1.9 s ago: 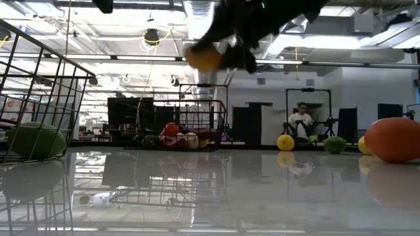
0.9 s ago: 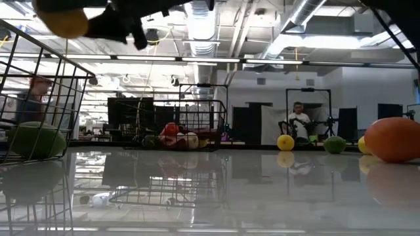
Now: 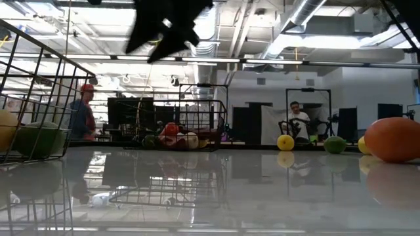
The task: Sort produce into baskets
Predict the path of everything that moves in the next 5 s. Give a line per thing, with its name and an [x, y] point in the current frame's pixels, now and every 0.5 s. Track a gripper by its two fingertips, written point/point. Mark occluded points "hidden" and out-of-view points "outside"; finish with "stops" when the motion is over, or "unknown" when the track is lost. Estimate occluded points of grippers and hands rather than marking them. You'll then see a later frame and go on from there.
red-orange mango: [396, 140] [396, 140] [396, 140] [396, 140] [397, 140] [404, 140] [350, 111] [296, 83] [173, 50] [59, 34] [14, 110]
dark green avocado: [39, 140] [39, 140] [39, 140] [39, 140] [39, 140] [39, 140] [39, 140] [39, 140] [39, 140] [41, 140] [52, 140]
robot's right gripper: [126, 52]/[149, 63] [226, 101]/[236, 90] [284, 112]/[292, 105] [339, 105]/[346, 107] [377, 121]/[375, 117] [395, 137]/[394, 135] [408, 150]/[405, 147] [296, 86]/[305, 108] [150, 29]/[165, 63] outside/[66, 21] [5, 24]/[53, 57]

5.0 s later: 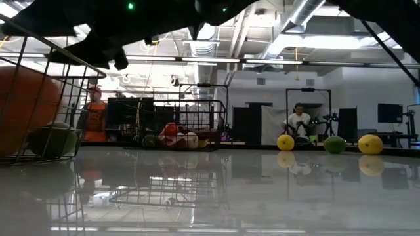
dark red fruit: hidden hidden hidden hidden hidden hidden hidden hidden hidden [176, 16] [94, 6]
robot's right gripper: [5, 24]/[53, 57] [46, 21]/[82, 47] [133, 32]/[153, 44] [291, 87]/[287, 82] outside outside outside outside outside/[404, 130] outside/[182, 44] outside

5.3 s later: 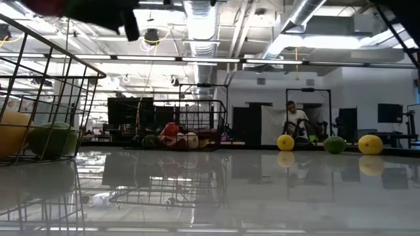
green lime: [335, 145] [335, 145] [335, 145] [335, 145] [335, 145] [335, 145] [335, 145] [334, 145] [333, 145] [329, 145] [282, 119]
robot's right gripper: outside/[59, 9] outside/[91, 35] [188, 72]/[205, 73] [235, 92]/[253, 94] [261, 106]/[280, 106] [293, 120]/[313, 115] [320, 140]/[336, 129] [325, 144]/[342, 133] [325, 157]/[345, 149] [324, 156]/[339, 150] [287, 139]/[301, 138]

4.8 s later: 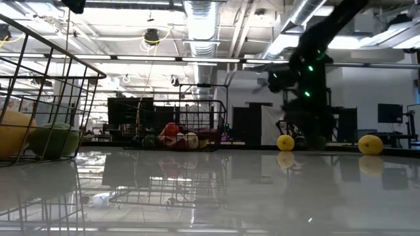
green lime: [316, 142] [230, 85] [108, 16] [52, 31] [9, 120] [0, 141] stops
robot's right gripper: [314, 152]/[328, 148] [219, 90]/[234, 102] [93, 4]/[114, 34] [7, 2]/[44, 37] [6, 10]/[52, 52] [156, 72]/[178, 73] [257, 111]/[274, 103] [267, 128]/[289, 125] [269, 137]/[292, 136] [271, 149]/[293, 147] [269, 145]/[285, 144]

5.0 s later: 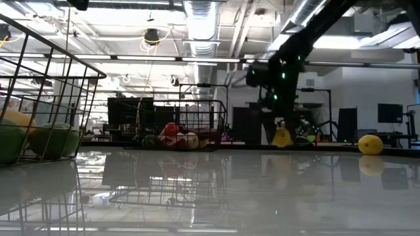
yellow lemon: [282, 138] [209, 83] [121, 20] hidden hidden hidden hidden hidden hidden hidden hidden
robot's right gripper: [269, 145]/[285, 144] [196, 89]/[213, 103] outside/[122, 32] [6, 4]/[46, 43] [33, 18]/[76, 57] [145, 61]/[172, 70] [250, 90]/[261, 78] [301, 100]/[318, 91] [344, 138]/[376, 131] [344, 134]/[377, 129] [353, 146]/[389, 145]

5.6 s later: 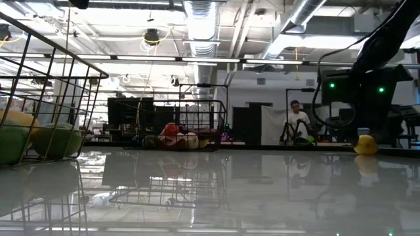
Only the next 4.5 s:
yellow lemon: [367, 145] [279, 116] [184, 46] [91, 10] [36, 75] [24, 113] stops
robot's left gripper: outside outside outside outside outside outside [112, 10]/outside [102, 15]/outside [105, 32]/[91, 14] [106, 33]/[94, 17]
robot's right gripper: [354, 147]/[379, 145] [272, 117]/[287, 123] [203, 27]/[213, 47] outside/[96, 17] [44, 1]/[77, 42] [118, 13]/[141, 34] [204, 35]/[217, 53] [250, 52]/[257, 70] [279, 64]/[281, 82] [299, 54]/[300, 72]

